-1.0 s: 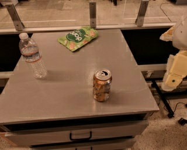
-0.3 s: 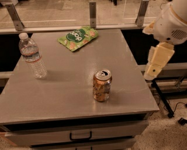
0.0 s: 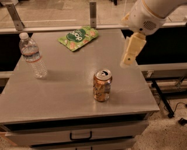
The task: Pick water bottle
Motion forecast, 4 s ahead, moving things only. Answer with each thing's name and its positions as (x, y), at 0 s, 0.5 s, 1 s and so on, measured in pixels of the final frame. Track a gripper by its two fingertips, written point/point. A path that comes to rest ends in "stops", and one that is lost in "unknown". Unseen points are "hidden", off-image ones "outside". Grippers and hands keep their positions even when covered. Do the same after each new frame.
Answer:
clear plastic water bottle: (33, 57) (33, 57) (33, 57) (33, 57) (33, 57) (34, 56) (35, 55) (41, 48) (57, 31)
robot gripper: (124, 65)/(122, 23) (96, 61)/(94, 21) (87, 61)/(87, 21) (60, 59)/(61, 22) (42, 63)/(42, 29) (30, 66)/(31, 35) (28, 62)/(31, 40) (32, 54)/(37, 37) (49, 36)/(57, 21)

